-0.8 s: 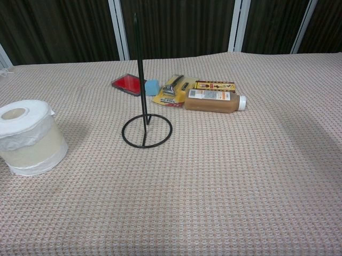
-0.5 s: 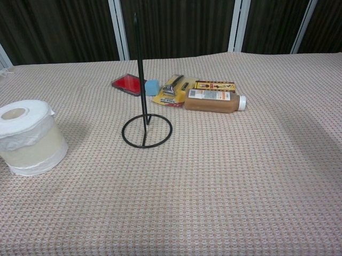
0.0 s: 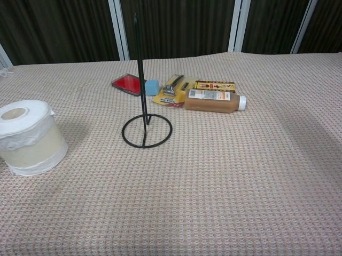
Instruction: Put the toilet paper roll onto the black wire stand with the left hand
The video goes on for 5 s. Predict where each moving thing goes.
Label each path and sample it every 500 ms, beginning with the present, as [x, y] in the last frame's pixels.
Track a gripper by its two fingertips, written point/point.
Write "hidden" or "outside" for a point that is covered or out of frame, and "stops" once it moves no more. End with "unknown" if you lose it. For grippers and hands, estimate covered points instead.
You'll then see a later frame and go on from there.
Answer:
white toilet paper roll: [28, 137] [28, 137] [30, 135] [31, 131] [22, 104] [33, 1] [69, 4] [94, 4] [105, 1] [118, 2] [124, 14]
left gripper: outside outside outside [22, 133]/[17, 96] [9, 103]/[2, 72] outside outside outside outside outside [113, 0]/[110, 0]

